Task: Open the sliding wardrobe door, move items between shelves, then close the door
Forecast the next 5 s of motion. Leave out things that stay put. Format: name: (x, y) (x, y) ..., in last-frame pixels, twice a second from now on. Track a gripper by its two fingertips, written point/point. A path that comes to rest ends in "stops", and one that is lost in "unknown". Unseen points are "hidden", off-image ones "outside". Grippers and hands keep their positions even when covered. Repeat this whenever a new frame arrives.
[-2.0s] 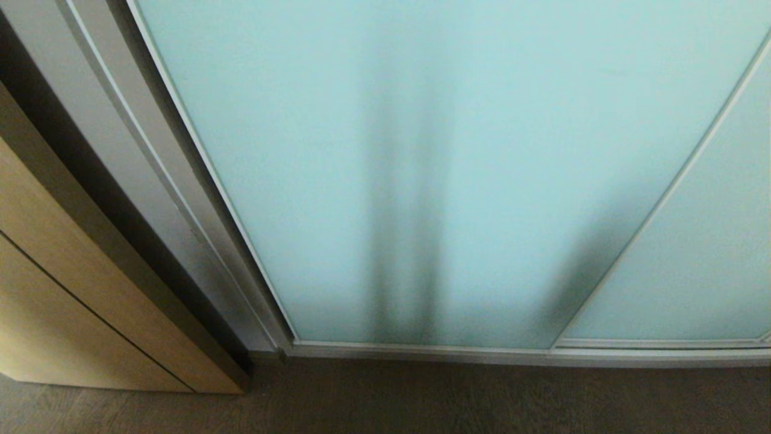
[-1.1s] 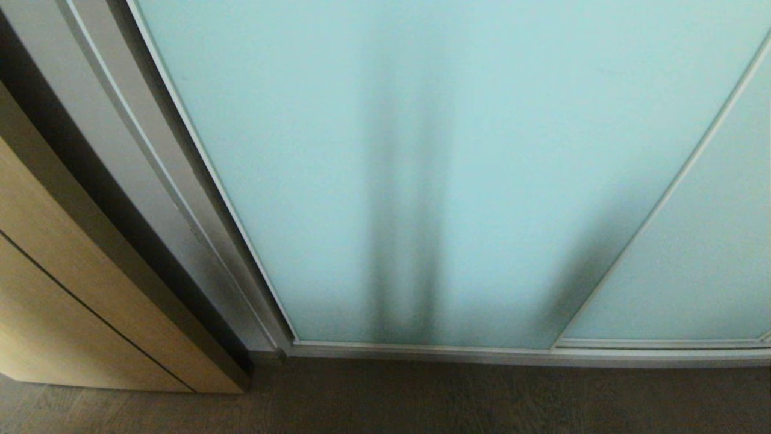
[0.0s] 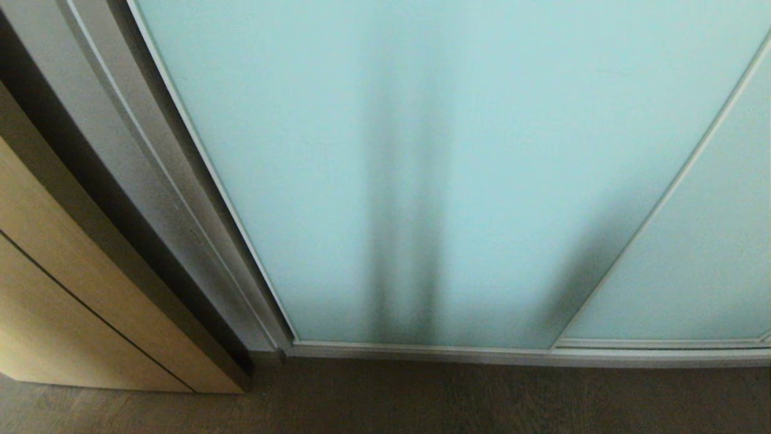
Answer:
robot's left gripper: outside outside outside outside (4, 18)/(6, 17) (29, 32)/(31, 31) (51, 40)/(52, 40) (76, 52)/(78, 52) (92, 57)/(93, 57) (110, 59)/(112, 59) (97, 51)/(99, 51)

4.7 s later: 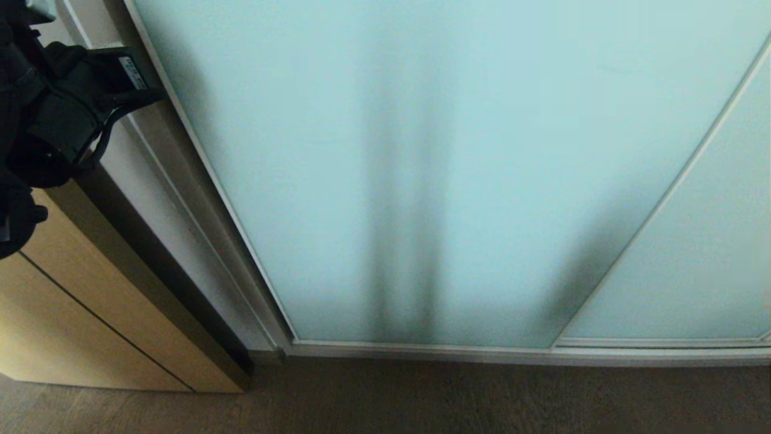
light blue sliding wardrobe door: (448, 149) (448, 149) (448, 149) (448, 149) (449, 150) (458, 151) (467, 152) (487, 155) (529, 162) (565, 168) (591, 173)
robot's left gripper: (115, 61)/(117, 61) (75, 41)/(77, 41) (92, 35)/(94, 34) (123, 57)/(125, 56) (137, 64)/(138, 64) (150, 72)/(151, 72) (173, 78)/(174, 78) (218, 75)/(219, 75) (286, 77)/(287, 77) (354, 89)/(355, 89) (362, 77)/(363, 77)

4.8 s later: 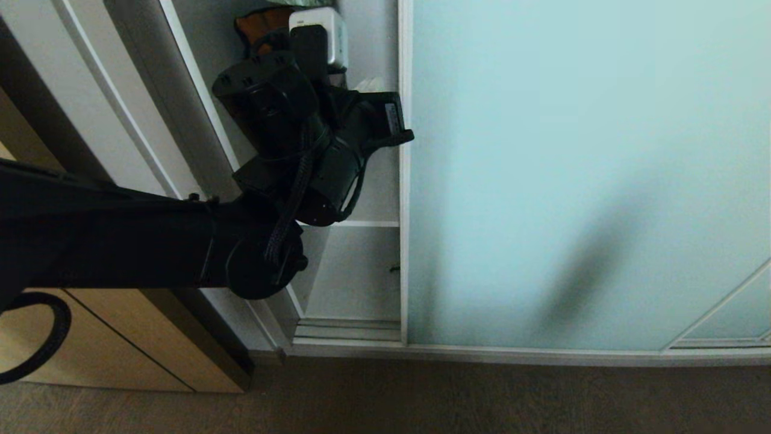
light blue sliding wardrobe door: (583, 171) (604, 175) (624, 179) (638, 184) (653, 188) (663, 193) (671, 197) (678, 202) stops
robot's left gripper: (370, 88)/(371, 88) (328, 74)/(329, 74) (146, 117)/(147, 116) outside outside outside outside stops

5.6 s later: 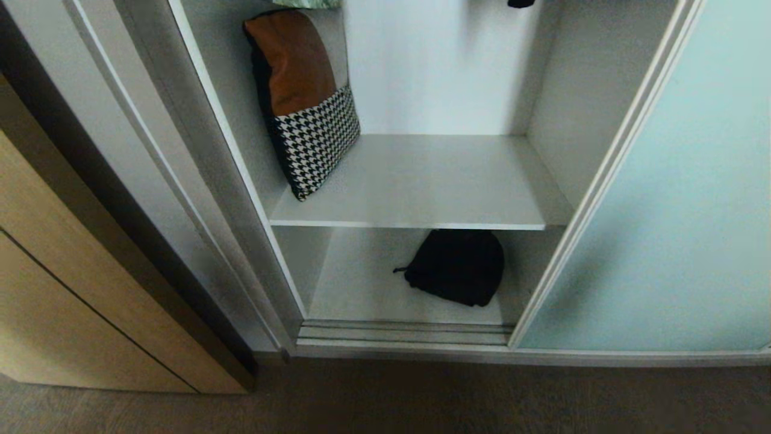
light blue sliding wardrobe door: (685, 207) (696, 232) (707, 257) (712, 268) (713, 270) (713, 269) (714, 267) (716, 263) (719, 257) (722, 251) (725, 244)

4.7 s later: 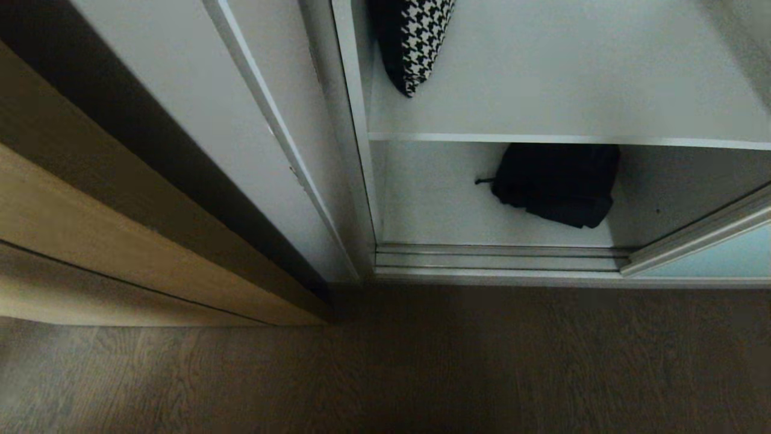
light blue sliding wardrobe door: (723, 250) (726, 242) (730, 234) (733, 226) (736, 219) (737, 217) (737, 217) (737, 223) (737, 231) stops

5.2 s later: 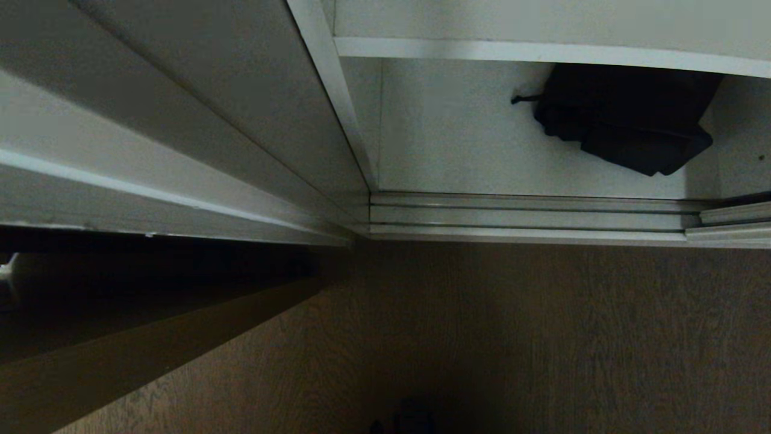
robot's right gripper: outside outside outside outside (747, 420)/(748, 419) (717, 352)/(717, 350) (669, 293)/(670, 292) (644, 250)/(655, 237) (620, 253)/(647, 218) (610, 232)/(642, 192) (609, 206)/(644, 167)

